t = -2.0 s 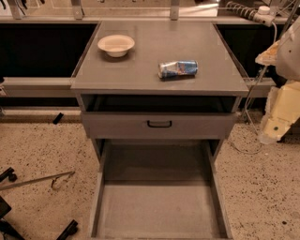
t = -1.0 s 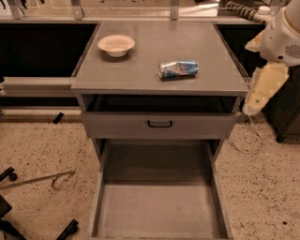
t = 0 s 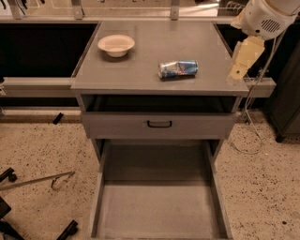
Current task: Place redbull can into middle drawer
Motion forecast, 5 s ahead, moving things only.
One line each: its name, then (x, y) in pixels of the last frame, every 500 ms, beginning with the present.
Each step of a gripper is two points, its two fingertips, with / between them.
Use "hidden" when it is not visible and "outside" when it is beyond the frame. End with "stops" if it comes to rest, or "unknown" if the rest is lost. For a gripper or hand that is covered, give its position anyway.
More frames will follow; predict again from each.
blue and silver Red Bull can: (178, 69) (178, 69) (178, 69) (178, 69) (178, 69) (178, 69) (178, 69) (178, 69) (177, 67) (188, 61) (201, 64)
robot gripper: (232, 82)/(232, 24) (223, 81)/(225, 27) (205, 81)/(210, 34) (193, 82)/(199, 40) (192, 82)/(197, 41) (184, 83)/(188, 43) (180, 85)/(183, 47) (177, 80)/(179, 56) (175, 75)/(178, 59) (187, 70)/(191, 52) (200, 73)/(204, 53)

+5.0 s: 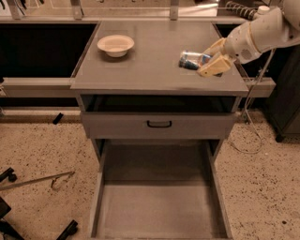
blue and silver Red Bull can: (201, 64) (197, 87) (188, 103) (187, 109) (180, 134) (174, 156) (172, 159) (162, 177) (156, 199) (154, 208) (154, 198)
robot gripper: (200, 73)/(204, 53) (197, 98)/(198, 77) (190, 113)/(190, 92) (187, 121)/(189, 100) (180, 144)/(184, 124) (174, 166)/(178, 147) (172, 171)/(176, 150) (164, 187)/(166, 168) (157, 209)/(160, 190) (154, 218)/(159, 200) (153, 208)/(158, 191)

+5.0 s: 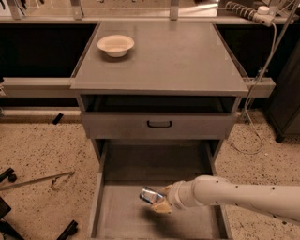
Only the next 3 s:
blue and silver Red Bull can: (154, 198) (155, 195) (152, 187) (149, 184) stops
robot gripper: (153, 208)/(158, 191) (153, 205)/(159, 189) (150, 197)/(157, 183) (147, 192)/(154, 180) (145, 191)/(152, 179) stops

